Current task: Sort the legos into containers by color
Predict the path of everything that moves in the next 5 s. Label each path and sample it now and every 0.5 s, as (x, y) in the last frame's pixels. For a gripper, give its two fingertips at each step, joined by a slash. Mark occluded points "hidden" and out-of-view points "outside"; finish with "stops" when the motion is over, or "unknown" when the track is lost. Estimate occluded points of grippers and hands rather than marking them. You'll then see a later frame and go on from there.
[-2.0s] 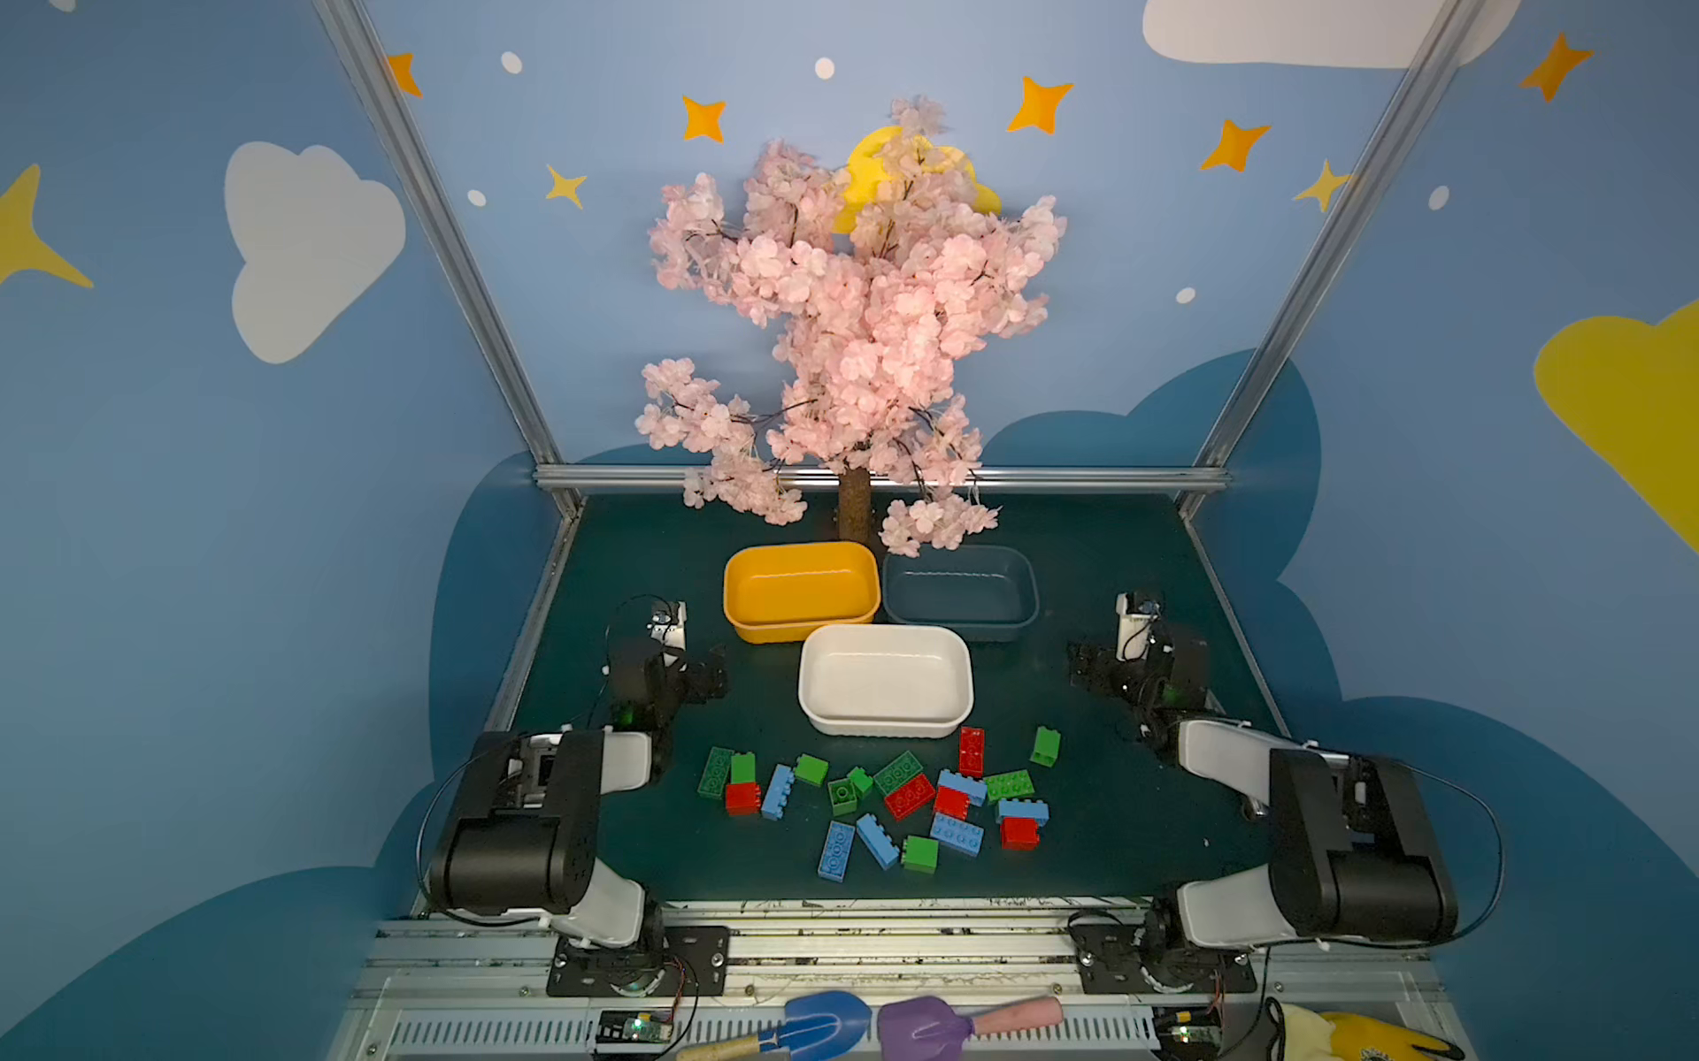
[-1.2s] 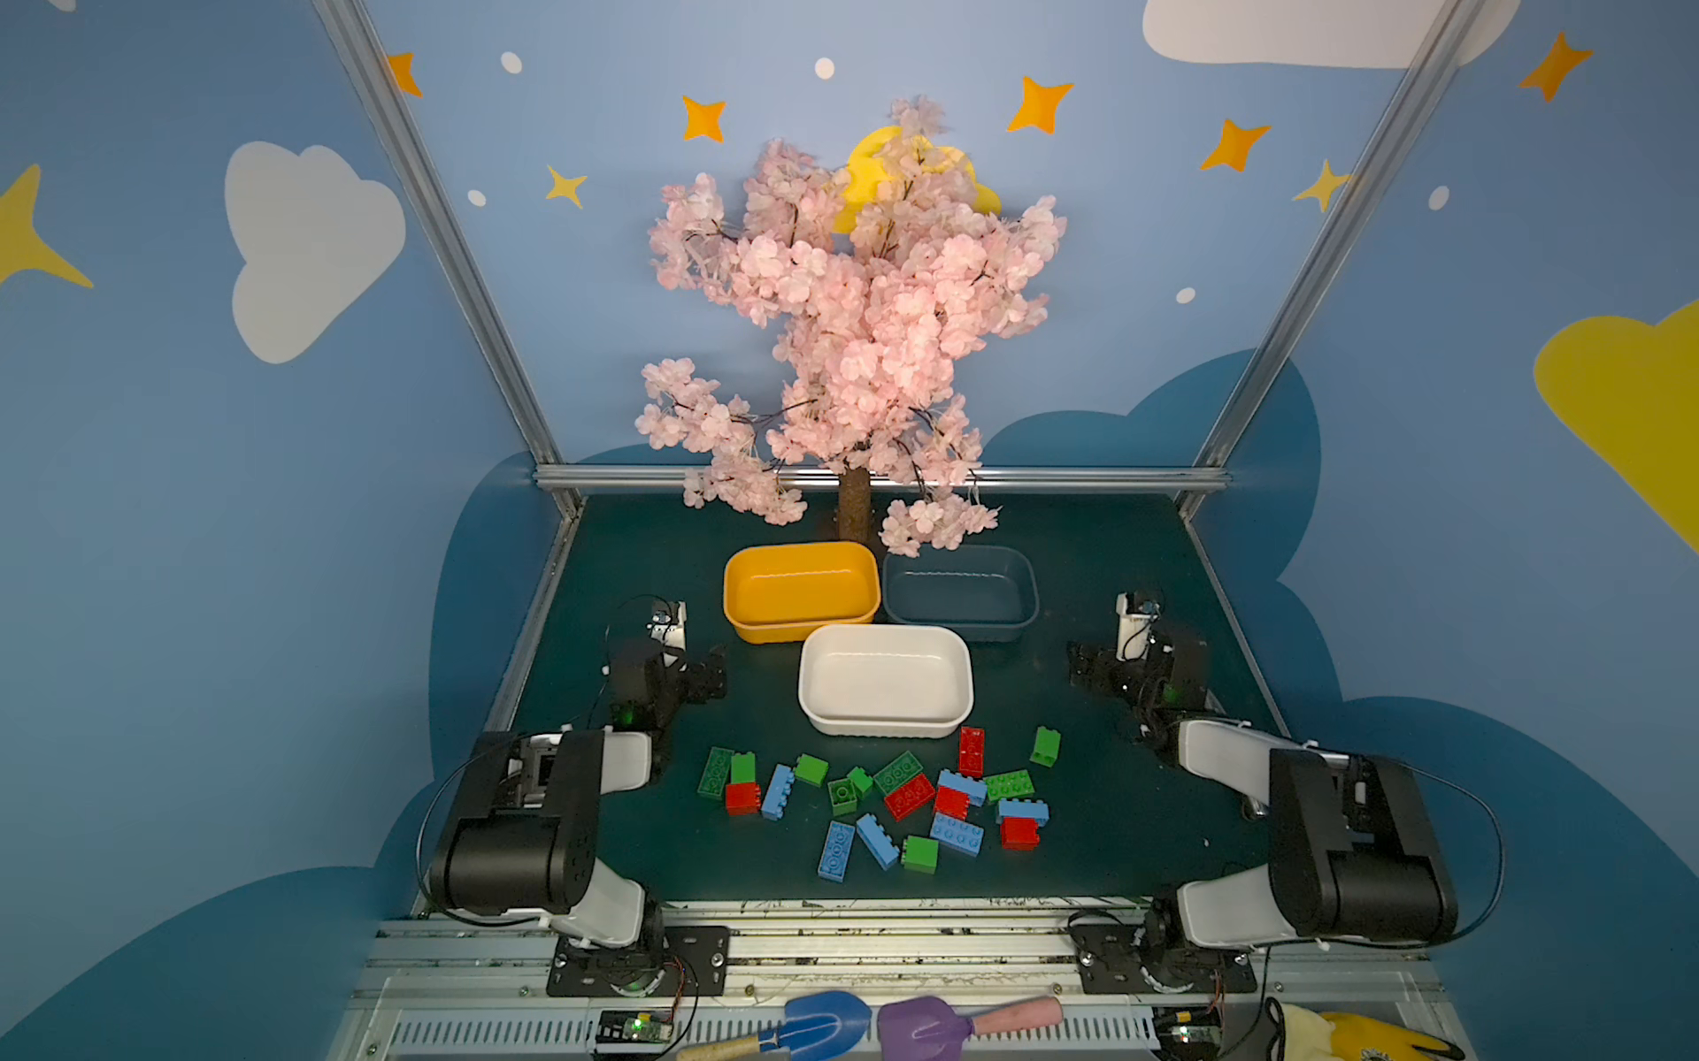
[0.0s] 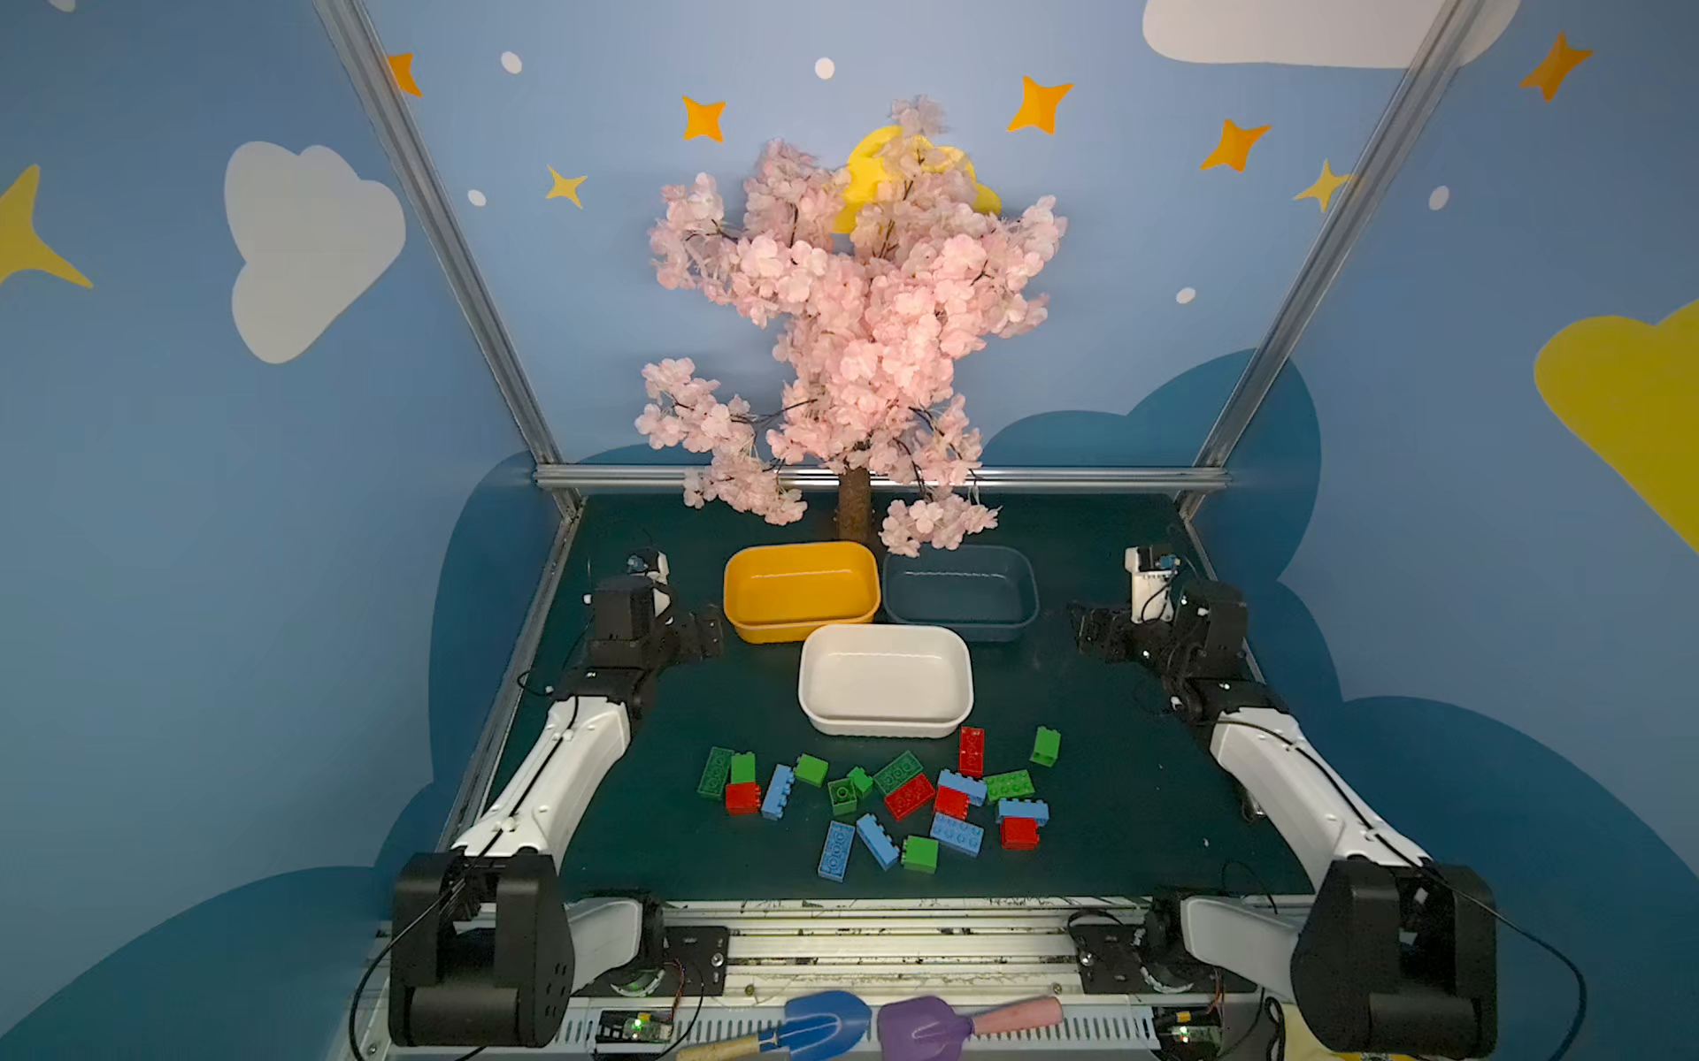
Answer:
dark green long brick: (714, 772) (714, 772) hidden hidden (714, 777) (716, 773) hidden (773, 599) stops
left gripper: (722, 615)/(722, 647) (724, 698)/(737, 721) (695, 789)/(735, 782) (693, 791)/(733, 792) (695, 779)/(735, 784) (700, 773)/(733, 778) (716, 693)/(748, 699) (757, 599)/(789, 599) (751, 592)/(794, 592) (741, 671)/(786, 674) (729, 739)/(774, 740)
right gripper: (1072, 615)/(1075, 645) (1025, 659)/(1033, 691) (1003, 704)/(1017, 738) (1004, 709)/(1017, 743) (1006, 713)/(1019, 747) (1006, 716)/(1019, 748) (1000, 684)/(1009, 720) (990, 655)/(995, 692) stops

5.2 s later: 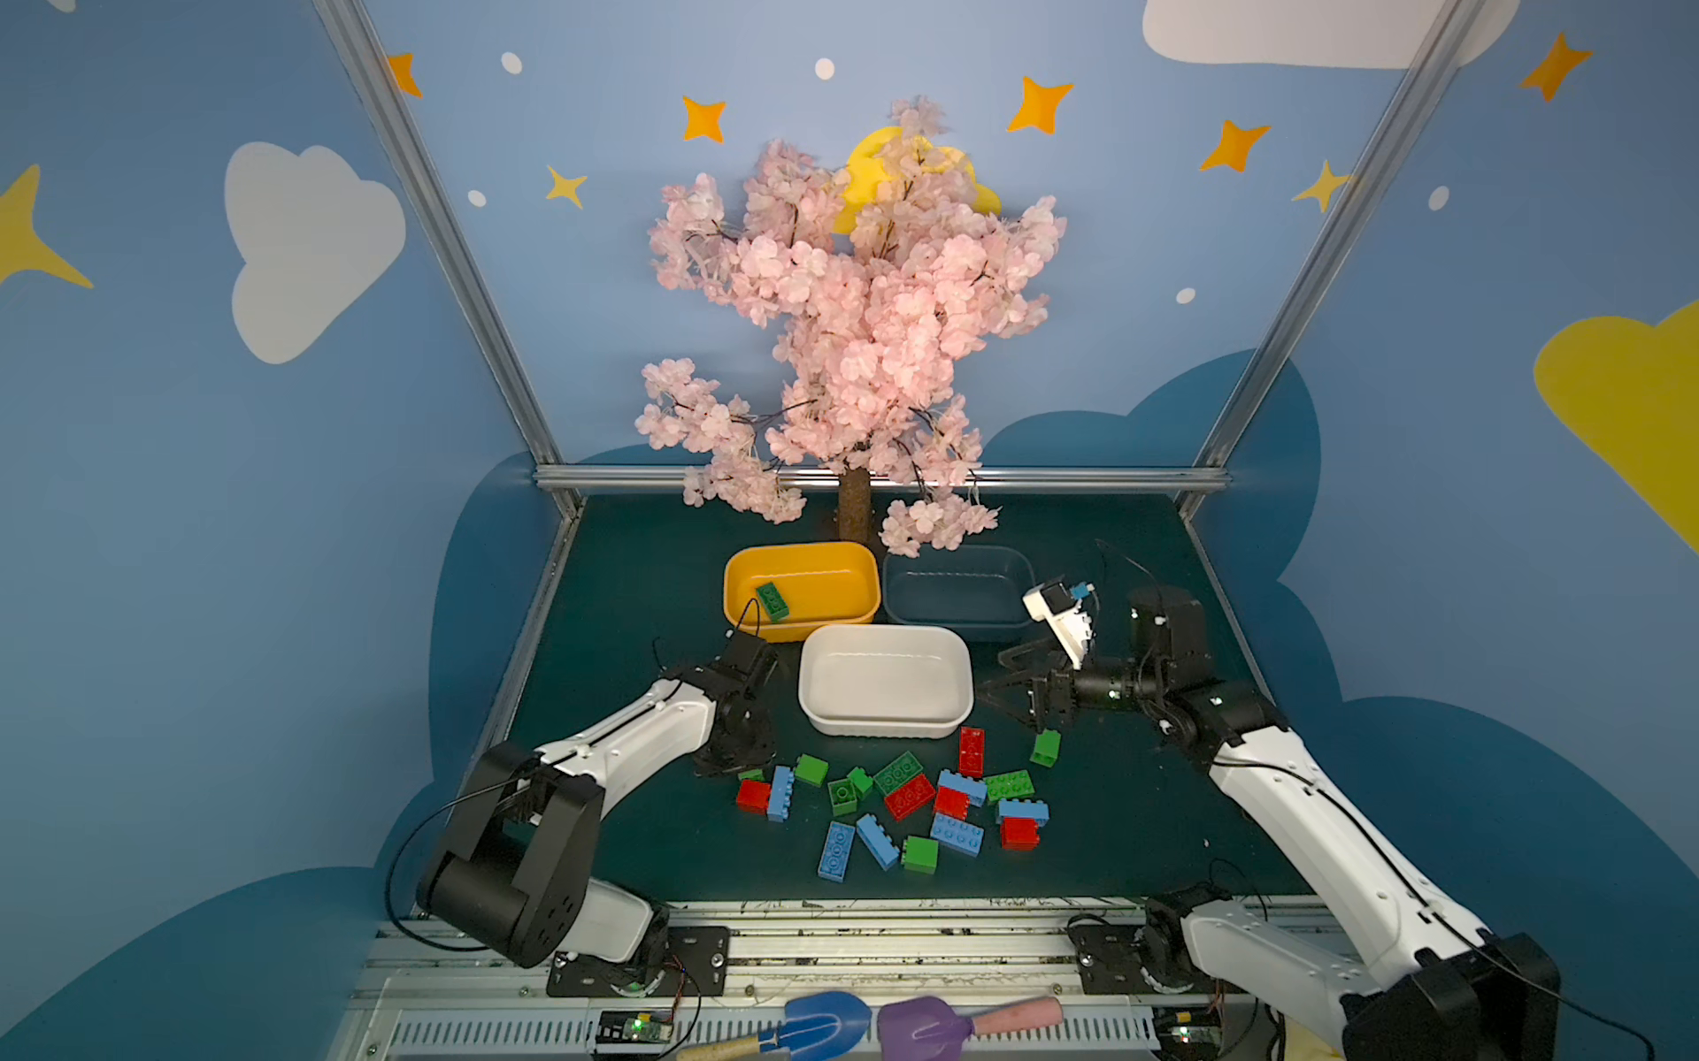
green square brick: (749, 764) (749, 759) (769, 630) (790, 591) (791, 594) (791, 594) (791, 594) (791, 594) (791, 594) hidden hidden
red square brick: (754, 796) (754, 796) (754, 796) (754, 796) (754, 796) (754, 796) (754, 796) (754, 796) (759, 799) (787, 747) (819, 679)
left gripper: (725, 767)/(770, 767) (733, 756)/(765, 756) (753, 628)/(785, 628) (770, 586)/(806, 586) (765, 586)/(809, 587) (746, 639)/(791, 635) (706, 770)/(751, 751) (717, 815)/(755, 787) (740, 807)/(770, 791) (771, 748)/(801, 741) (805, 675)/(837, 676)
right gripper: (990, 660)/(995, 698) (988, 660)/(993, 698) (971, 655)/(975, 691) (966, 655)/(967, 690) (966, 655)/(964, 690) (967, 660)/(963, 695) (969, 674)/(961, 708) stops

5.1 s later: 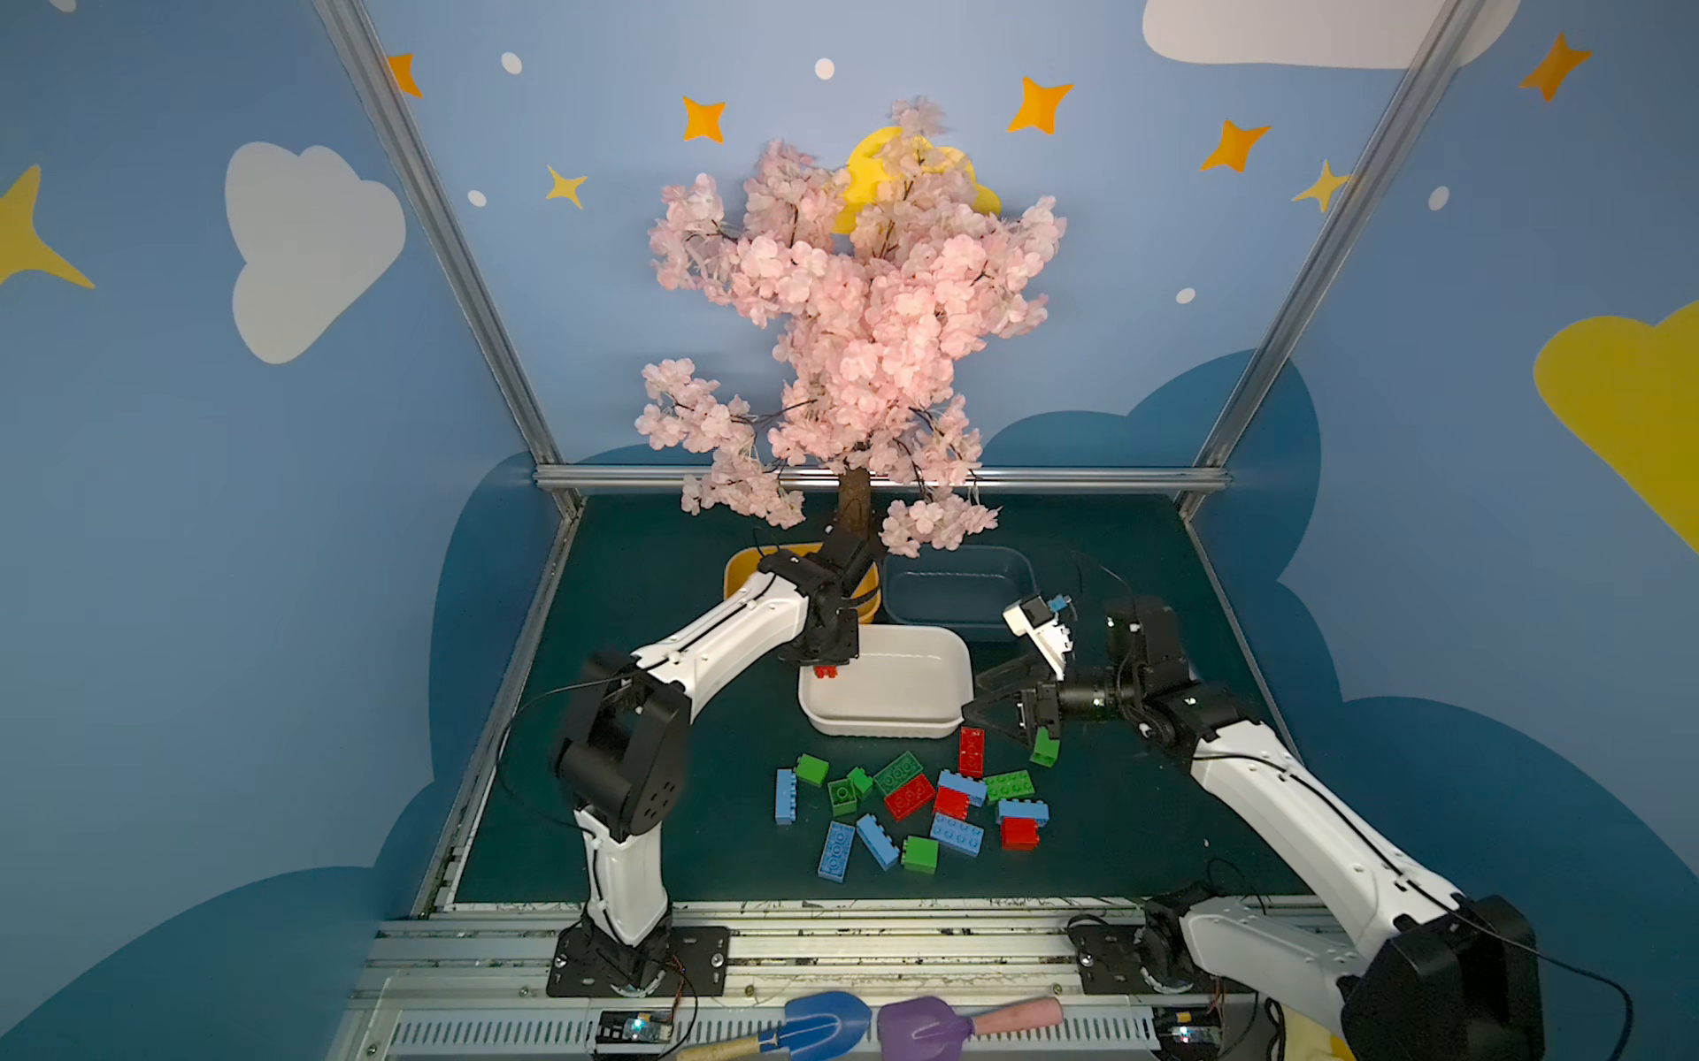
light blue narrow brick: (786, 796) (786, 796) (786, 796) (786, 796) (795, 771) (825, 722) (899, 618) (917, 589) stops
left gripper: (812, 660)/(844, 663) (819, 662)/(859, 665) (810, 687)/(855, 690) (762, 788)/(810, 788) (777, 768)/(813, 768) (812, 723)/(838, 723) (886, 622)/(912, 622) (901, 586)/(928, 586) (882, 599)/(923, 599) (827, 681)/(871, 674) (772, 782)/(815, 760)
right gripper: (972, 676)/(964, 711) (973, 676)/(965, 711) (974, 676)/(966, 711) (974, 676)/(966, 711) (979, 678)/(972, 712) (986, 675)/(982, 710) (1001, 662)/(1000, 696) (1011, 655)/(1008, 690) (1007, 655)/(1004, 690) (1001, 658)/(998, 692) (995, 663)/(993, 698)

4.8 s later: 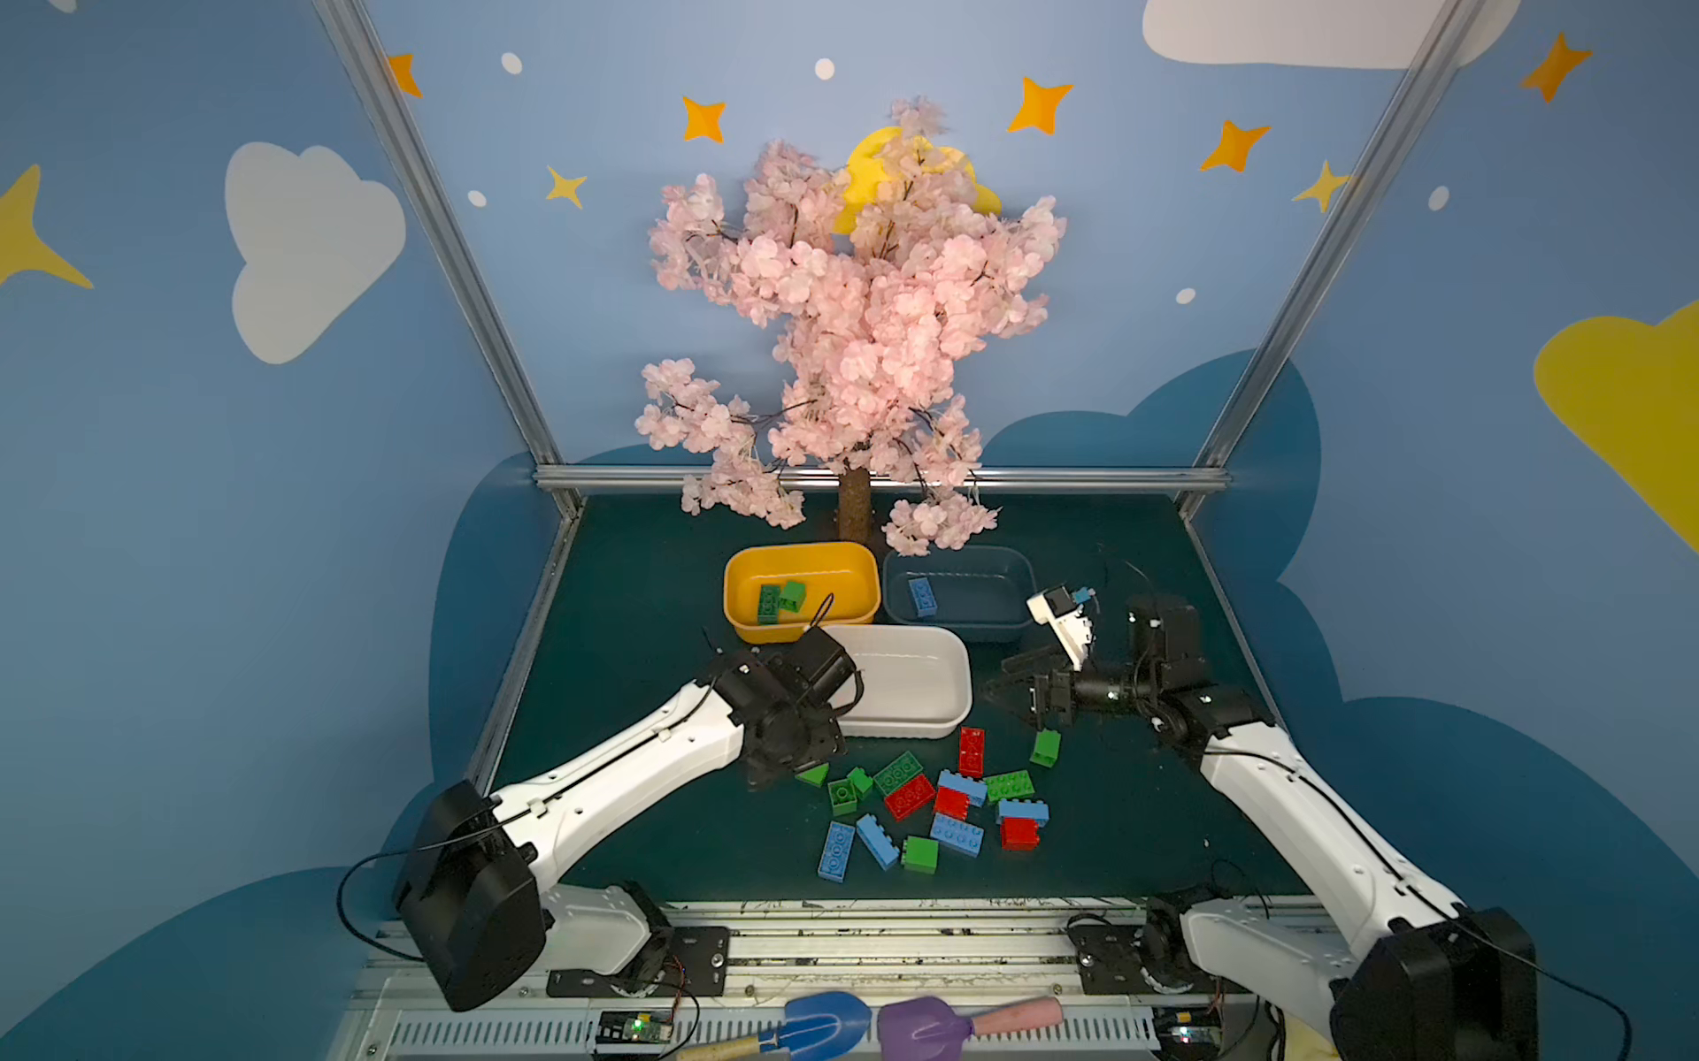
green square brick: (810, 769) hidden hidden hidden hidden hidden hidden hidden hidden hidden (818, 589)
left gripper: (767, 780)/(812, 759) (781, 788)/(820, 763) (786, 790)/(821, 764) (790, 789)/(820, 765) (786, 788)/(813, 767) (768, 748)/(796, 728) (773, 650)/(802, 635) (798, 586)/(828, 577) (808, 616)/(840, 609) (810, 686)/(849, 681) (812, 757)/(857, 754)

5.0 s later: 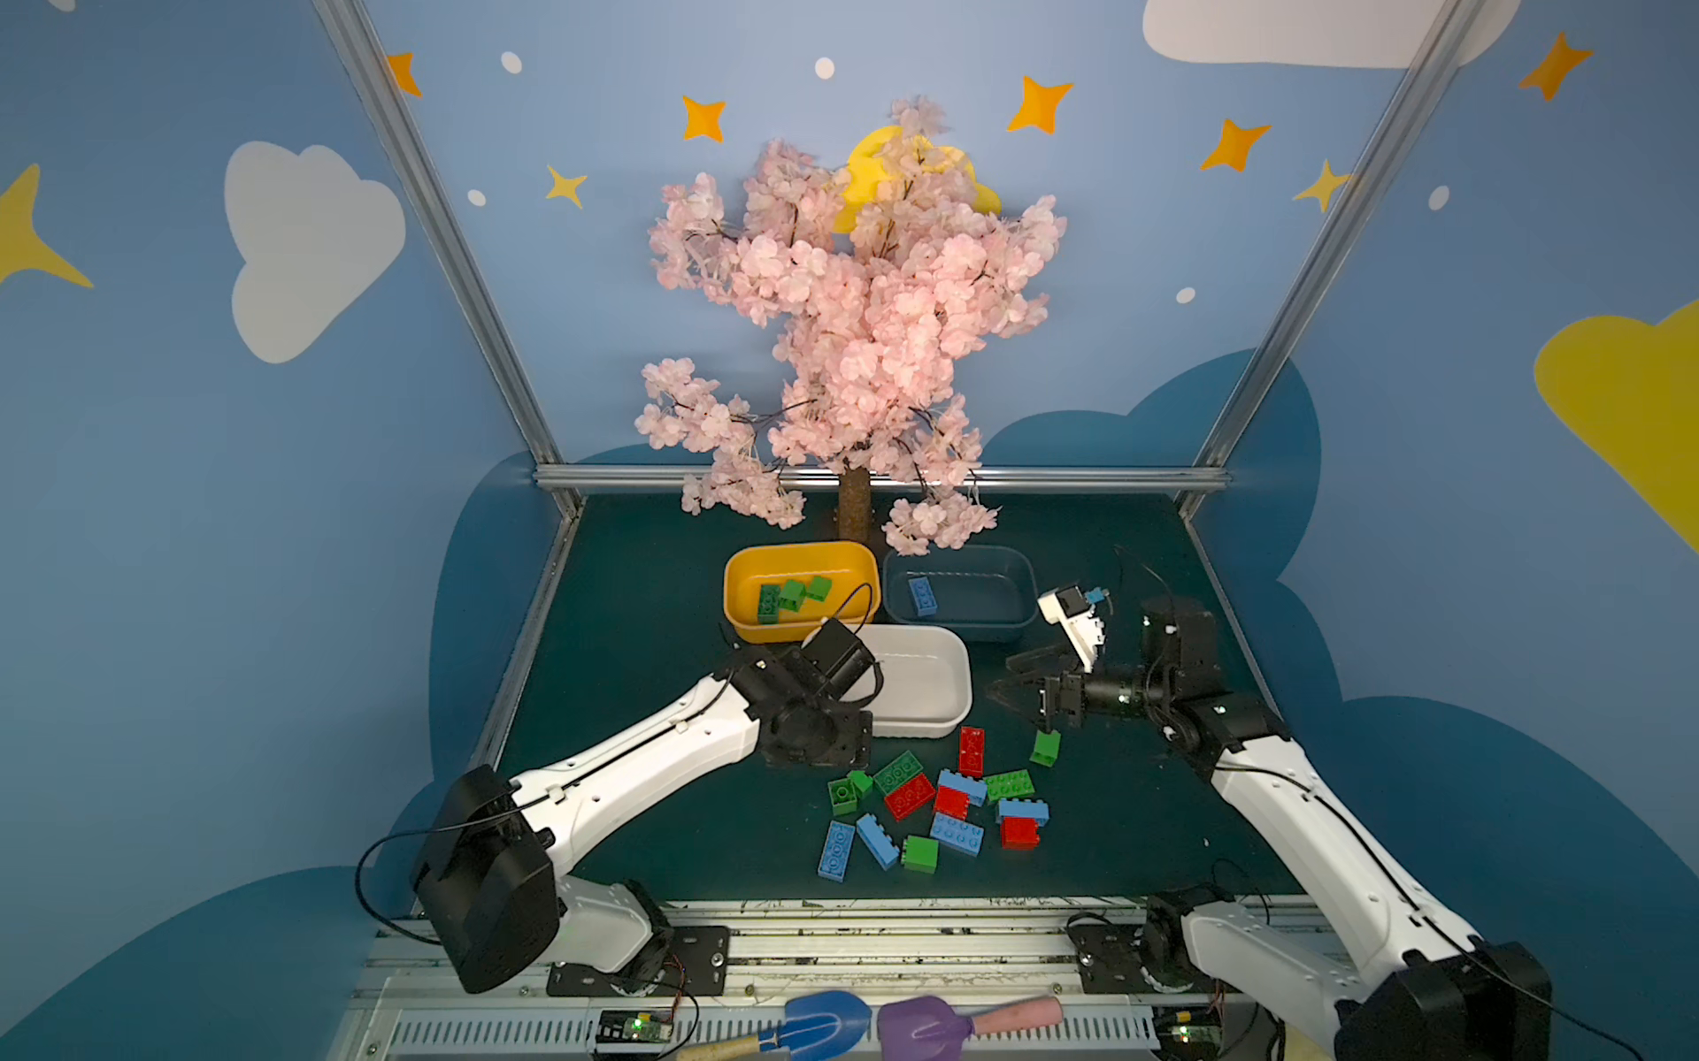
green square brick: (842, 796) hidden (839, 798) hidden hidden hidden hidden (757, 615) hidden (757, 615) (757, 615)
left gripper: (812, 761)/(857, 759) (820, 803)/(861, 802) (823, 801)/(857, 798) (807, 765)/(839, 765) (784, 657)/(816, 656) (762, 597)/(794, 595) (752, 598)/(787, 599) (758, 617)/(801, 620) (792, 721)/(838, 724) (817, 773)/(863, 762) (836, 790)/(876, 772)

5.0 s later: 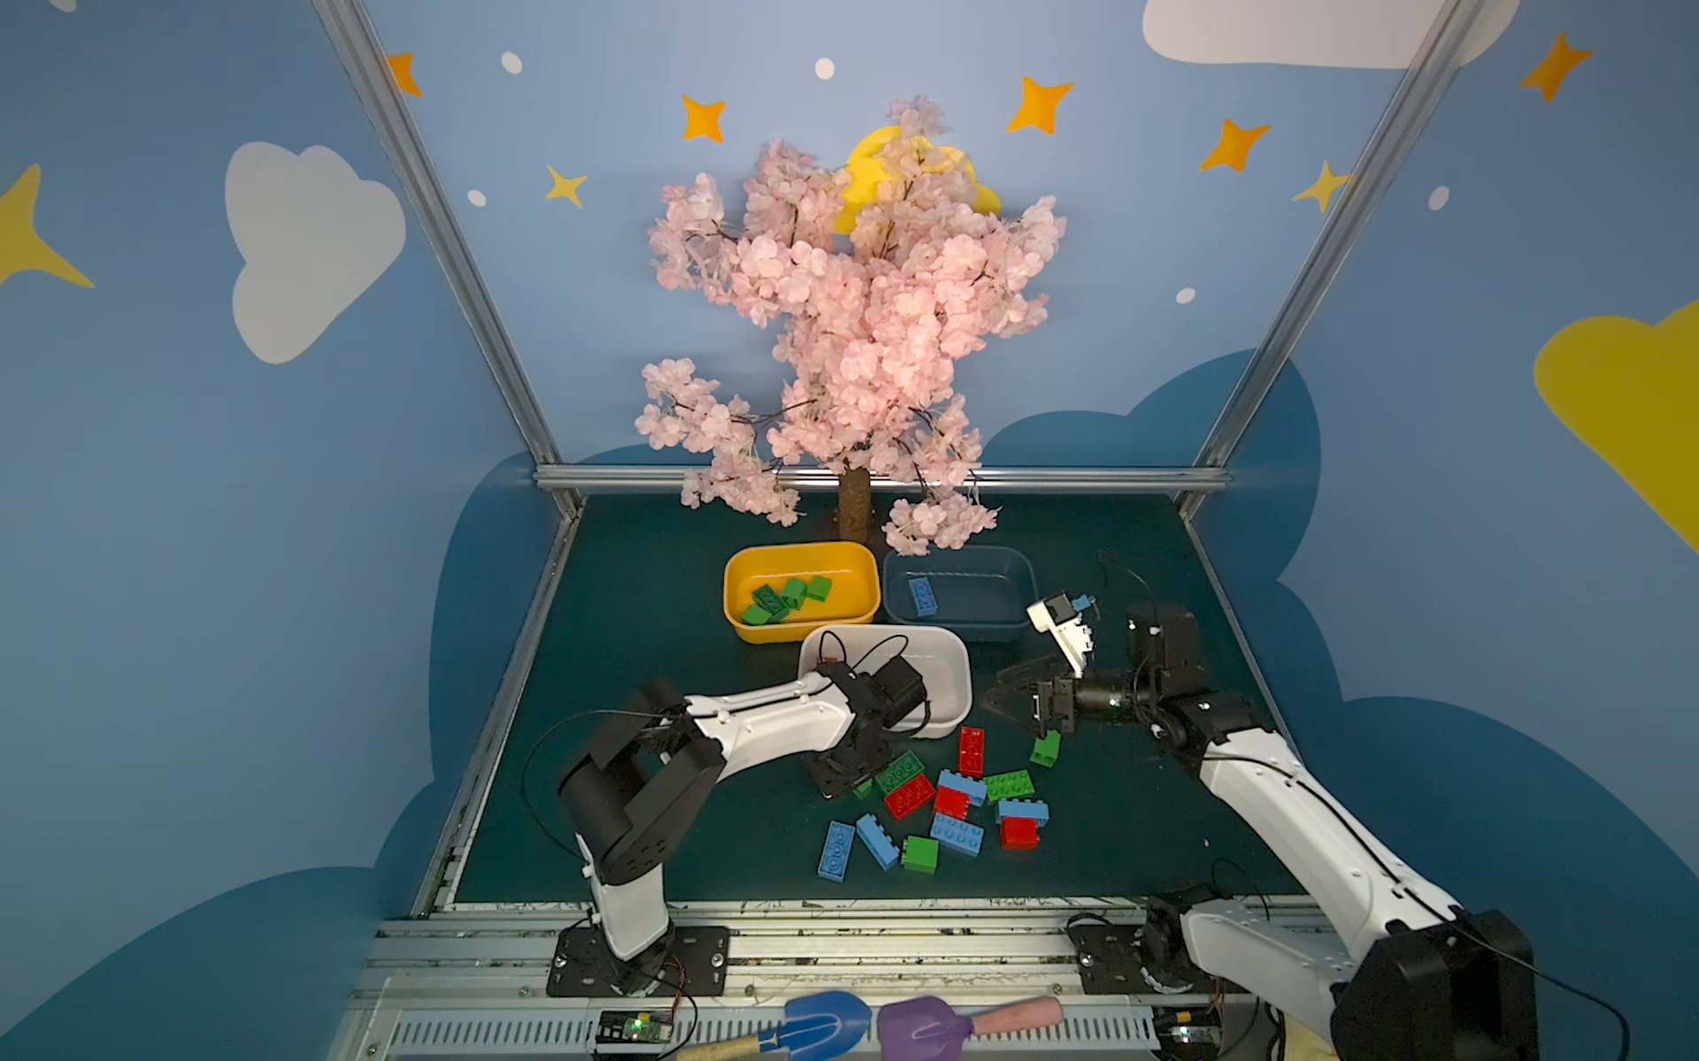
small green brick: (860, 782) (855, 778) (844, 761) hidden hidden (823, 613) stops
light blue wide brick: (836, 849) (836, 849) (836, 849) (836, 849) (836, 849) (836, 849) (836, 849) (836, 849) (836, 849) (842, 820) (855, 764)
left gripper: (836, 790)/(876, 772) (842, 782)/(869, 767) (824, 736)/(851, 726) (799, 619)/(826, 611) (805, 587)/(832, 581) (796, 590)/(834, 591) (785, 646)/(829, 650) (793, 757)/(841, 764) (807, 843)/(853, 850) (825, 822)/(861, 828) (839, 764)/(873, 769)

